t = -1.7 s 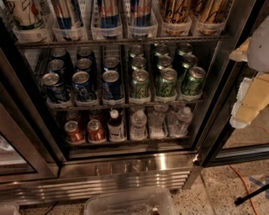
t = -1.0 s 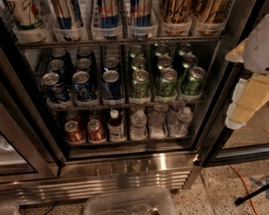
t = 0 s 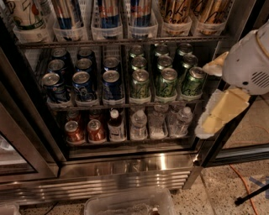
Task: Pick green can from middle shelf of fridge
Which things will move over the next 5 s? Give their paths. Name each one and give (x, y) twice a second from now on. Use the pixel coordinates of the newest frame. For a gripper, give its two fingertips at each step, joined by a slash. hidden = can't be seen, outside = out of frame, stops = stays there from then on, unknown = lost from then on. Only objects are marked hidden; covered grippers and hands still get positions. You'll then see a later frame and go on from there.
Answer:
robot gripper: (198, 134)/(203, 68) (177, 137)/(195, 78) (157, 140)/(186, 87) (142, 140)/(180, 95) (138, 134)/(180, 97) (133, 127)/(181, 100) (135, 121)/(187, 99) (149, 114)/(203, 96) (165, 120)/(222, 97) (171, 127)/(231, 98) (169, 126)/(229, 97)

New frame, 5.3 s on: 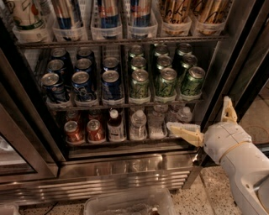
robot gripper: (168, 125)/(227, 97) (156, 128)/(214, 101) (144, 130)/(202, 106) (137, 128)/(196, 107) (133, 123)/(192, 107) (138, 121)/(192, 107) (137, 122)/(191, 107) (136, 117)/(189, 102) (134, 110)/(187, 96) (140, 106)/(191, 92) (141, 105)/(190, 92)

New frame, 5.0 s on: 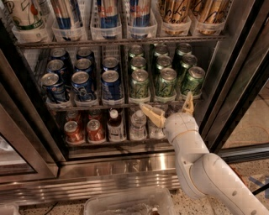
robot gripper: (141, 105)/(190, 92) (144, 103)/(187, 91) (145, 102)/(186, 91) (148, 100)/(182, 91) (155, 96)/(174, 91) (148, 100)/(181, 91) (148, 100)/(182, 91) (148, 99)/(181, 90) (145, 97)/(182, 88) (148, 92)/(182, 84) (150, 89)/(181, 82)

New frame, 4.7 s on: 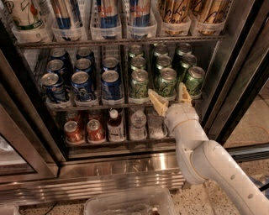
green soda can: (166, 83) (166, 83) (166, 83) (166, 83) (167, 83) (167, 83) (168, 82) (169, 80) (173, 76) (173, 75) (170, 78)
robot gripper: (149, 91)/(182, 83) (150, 88)/(181, 81) (151, 86)/(181, 79) (150, 84)/(179, 78) (152, 82)/(179, 79) (153, 81)/(178, 79) (154, 81)/(178, 79) (155, 80)/(180, 77) (157, 76)/(185, 73) (158, 77)/(185, 73) (155, 82)/(182, 76)

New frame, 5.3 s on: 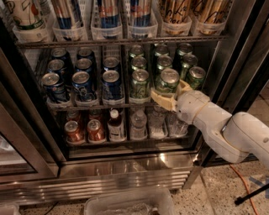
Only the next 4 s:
green soda can: (167, 84) (165, 89) (164, 91) (163, 92) (160, 93) (158, 95) (155, 100) (152, 107) (149, 114)
green soda can: (162, 70) (162, 70) (163, 74) (165, 81) (166, 83) stops
green soda can: (160, 58) (160, 58) (161, 62) (162, 68) stops
robot gripper: (152, 90)/(179, 80) (150, 99)/(176, 84) (149, 103)/(175, 86) (148, 103)/(174, 87) (145, 105)/(171, 87) (143, 108)/(168, 88) (141, 115)/(166, 92) (138, 123)/(163, 98) (135, 131)/(160, 104)

